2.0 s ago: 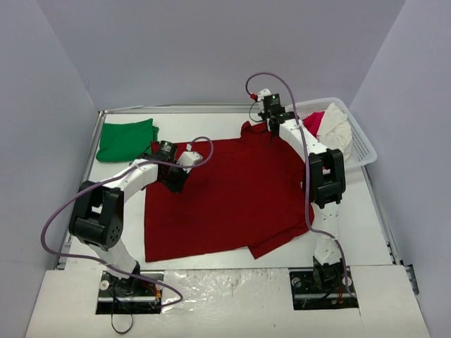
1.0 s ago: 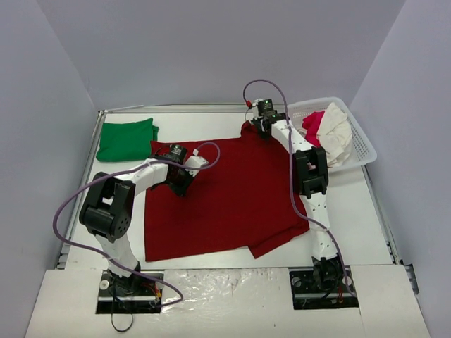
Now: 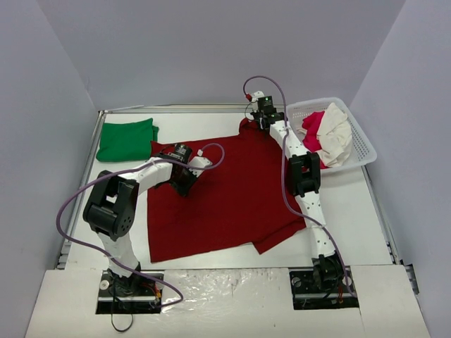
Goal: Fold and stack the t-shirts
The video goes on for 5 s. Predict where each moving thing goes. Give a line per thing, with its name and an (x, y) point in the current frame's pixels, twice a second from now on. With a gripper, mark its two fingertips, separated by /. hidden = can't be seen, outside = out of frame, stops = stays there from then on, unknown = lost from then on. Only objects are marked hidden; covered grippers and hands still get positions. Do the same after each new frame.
dark red t-shirt: (228, 192) (230, 190) (231, 189) (231, 189) (231, 189) (231, 189) (231, 189) (231, 189) (231, 188) (232, 180) (233, 169)
left gripper: (182, 195)/(185, 196) (183, 195)/(187, 196) (184, 195)/(187, 196) (184, 195)/(188, 196) (185, 195)/(188, 197) (181, 194)/(185, 195) (160, 184)/(164, 185) (159, 194)/(163, 195) (162, 195)/(165, 197) (166, 180)/(170, 181) (173, 163)/(177, 164)
right gripper: (263, 133)/(266, 132) (261, 136)/(264, 135) (247, 143)/(251, 142) (239, 149)/(242, 149) (241, 148)/(244, 147) (250, 143)/(254, 142) (276, 159)/(279, 157) (273, 180)/(276, 179) (271, 191)/(275, 189) (273, 182)/(276, 181) (271, 169)/(275, 168)

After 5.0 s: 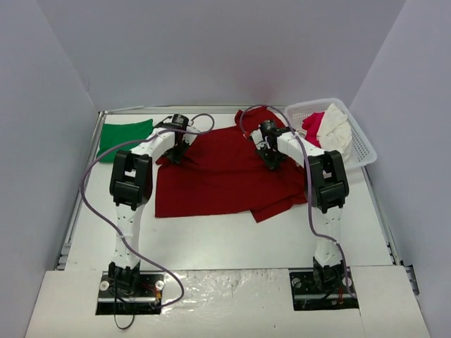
left gripper: (173, 163)/(177, 164) (176, 157)/(179, 158) (170, 168)/(174, 169) (158, 178)/(162, 179) (147, 214)/(152, 219) (147, 228)/(152, 234) (150, 228)/(154, 235) (154, 229)/(157, 231) (152, 196)/(155, 198) (156, 191)/(158, 192) (155, 190)/(158, 192)
right gripper: (271, 169)/(275, 168) (270, 166)/(274, 164) (268, 169)/(272, 168) (262, 157)/(274, 170) (272, 162)/(287, 182) (280, 165)/(294, 187) (281, 166)/(294, 188) (280, 167)/(293, 189) (259, 181)/(278, 199) (245, 209)/(270, 221) (238, 220)/(264, 231)

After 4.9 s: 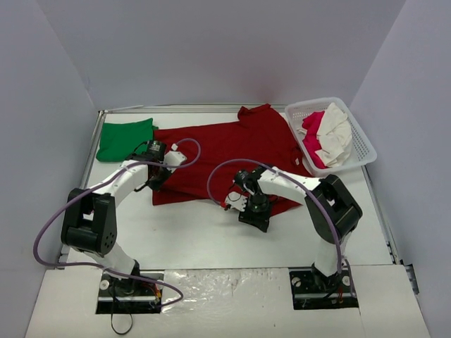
left gripper: (155, 190)/(158, 192) (156, 191)/(159, 192) (157, 191)/(160, 192) (158, 191)/(160, 193) (158, 192)/(161, 194) (156, 193)/(159, 194) (150, 199)/(153, 201) (145, 212)/(148, 213) (143, 220)/(146, 221) (141, 221)/(144, 222) (144, 214)/(146, 215)
right gripper: (240, 220)/(266, 231) (228, 220)/(255, 230) (227, 218)/(254, 227) (226, 217)/(253, 226) (241, 218)/(254, 222) (262, 214)/(266, 215) (288, 206)/(292, 206) (304, 208)/(309, 207) (310, 201)/(314, 199) (307, 186)/(312, 184) (299, 161)/(303, 160)

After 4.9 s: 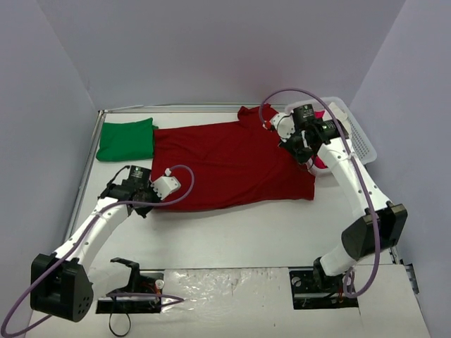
dark red t-shirt: (231, 162) (231, 160) (230, 159) (230, 159) (230, 159) (230, 159) (230, 159) (230, 159) (233, 164) (236, 176) (235, 195)
left gripper: (143, 216)/(146, 218) (147, 200)/(149, 202) (149, 195)/(152, 196) (146, 192)/(151, 195) (146, 202)/(151, 205) (148, 209)/(152, 212) (149, 208)/(153, 211) (149, 210)/(152, 212) (146, 212)/(149, 214) (136, 222)/(139, 224) (124, 232)/(128, 237)
right gripper: (300, 163)/(304, 162) (294, 147)/(298, 146) (284, 141)/(292, 146) (277, 137)/(292, 154) (279, 156)/(296, 176) (281, 173)/(299, 194) (284, 174)/(301, 195) (303, 191)/(309, 196) (315, 200)/(319, 200) (323, 212)/(327, 212) (309, 204)/(330, 225)

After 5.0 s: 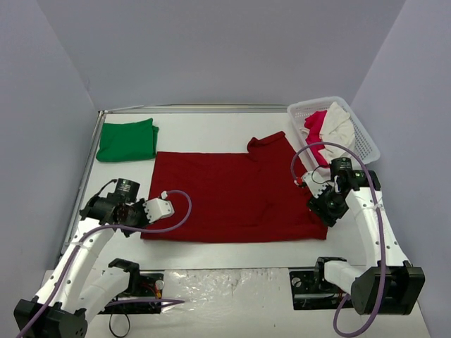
left gripper: (124, 233)/(128, 237) (125, 223)/(130, 228) (147, 180)/(153, 183) (153, 152)/(159, 155) (153, 151)/(160, 153) (155, 155)/(162, 158) (155, 155)/(160, 157) (156, 155)/(160, 156) stops
right gripper: (309, 205)/(330, 226) (307, 185)/(325, 208) (282, 144)/(297, 166) (267, 134)/(282, 155) (264, 137)/(279, 158) (263, 141)/(278, 161) (261, 142)/(278, 161) (260, 131)/(275, 148) (261, 120)/(274, 137) (266, 121)/(276, 136) (272, 128)/(279, 135)

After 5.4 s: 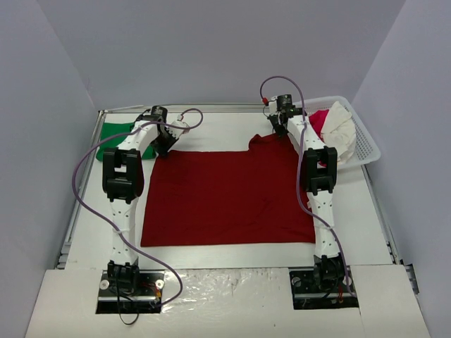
dark red t-shirt: (234, 195) (234, 194) (234, 194) (235, 199) (235, 206) (235, 208) (235, 210) (235, 211) (235, 210) (235, 210) (230, 199)
left gripper: (161, 155)/(164, 156) (162, 155)/(165, 156) (159, 155)/(163, 156) (153, 164)/(157, 165) (149, 178)/(153, 180) (148, 184)/(151, 185) (146, 191)/(150, 192) (144, 196)/(149, 199) (149, 198)/(154, 200) (159, 197)/(163, 199) (159, 199)/(163, 201)
right gripper: (278, 134)/(282, 135) (282, 129)/(286, 129) (289, 128)/(293, 128) (298, 142)/(302, 141) (304, 158)/(307, 158) (306, 172)/(310, 172) (298, 173)/(308, 186) (289, 170)/(305, 196) (287, 175)/(304, 199) (285, 180)/(302, 202) (273, 154)/(290, 176)

